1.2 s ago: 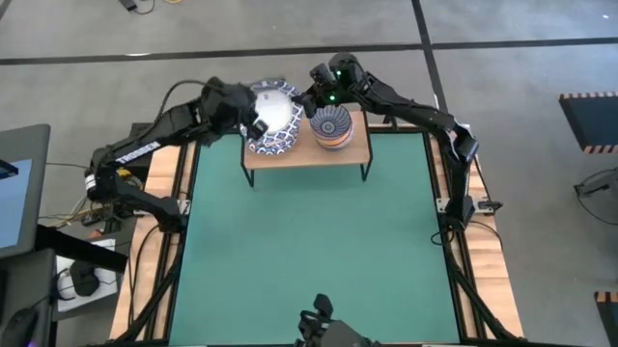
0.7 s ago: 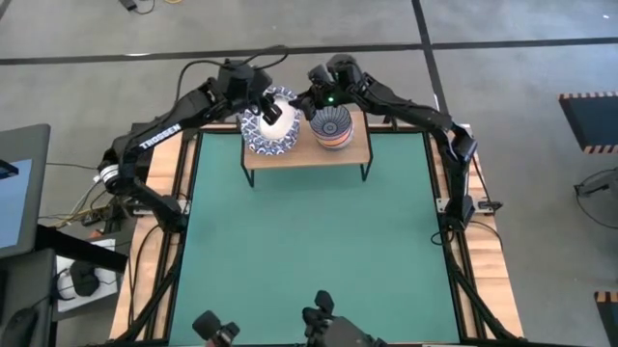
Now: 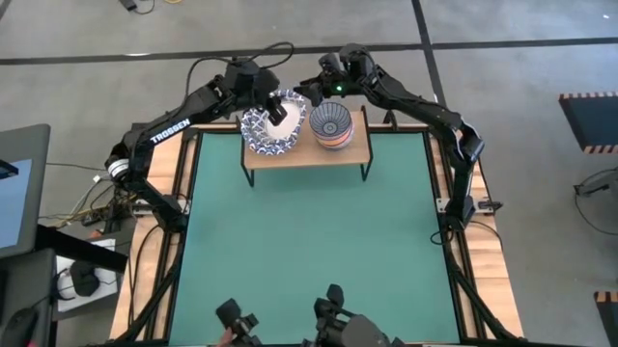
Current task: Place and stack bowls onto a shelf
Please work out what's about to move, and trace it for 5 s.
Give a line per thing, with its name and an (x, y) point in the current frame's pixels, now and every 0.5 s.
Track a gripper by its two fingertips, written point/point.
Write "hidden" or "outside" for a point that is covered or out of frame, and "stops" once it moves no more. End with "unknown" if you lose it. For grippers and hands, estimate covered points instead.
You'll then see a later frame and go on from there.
blue and white patterned plate: (278, 117) (273, 122) (267, 125) (273, 128) (275, 133) (270, 134) stops
robot's left gripper: (278, 87)/(284, 95) (279, 110)/(284, 117) (276, 120)/(280, 127) (283, 127)/(286, 133) (283, 130)/(286, 135) (284, 112)/(287, 117) (271, 138)/(271, 139) (235, 179)/(235, 180) (231, 188)/(231, 188) (238, 193)/(238, 193) (239, 195)/(239, 195)
robot's right gripper: (294, 90)/(300, 85) (312, 67)/(319, 62) (318, 64)/(327, 59) (333, 64)/(341, 58) (343, 65)/(352, 59) (353, 99)/(356, 89) (372, 150)/(372, 148) (375, 177)/(375, 176) (391, 188)/(391, 188) (390, 204)/(390, 204) (393, 204)/(393, 204)

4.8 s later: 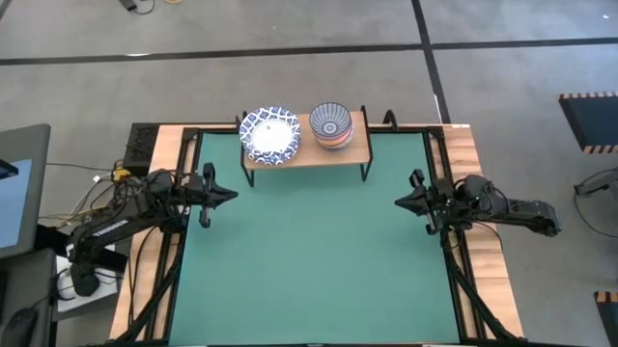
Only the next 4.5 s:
robot's left gripper: (238, 194)/(238, 194) (242, 196)/(242, 196) (243, 201)/(243, 201) (246, 209)/(246, 209) stops
robot's right gripper: (395, 202)/(395, 202) (393, 207)/(393, 207) (389, 212)/(388, 212) stops

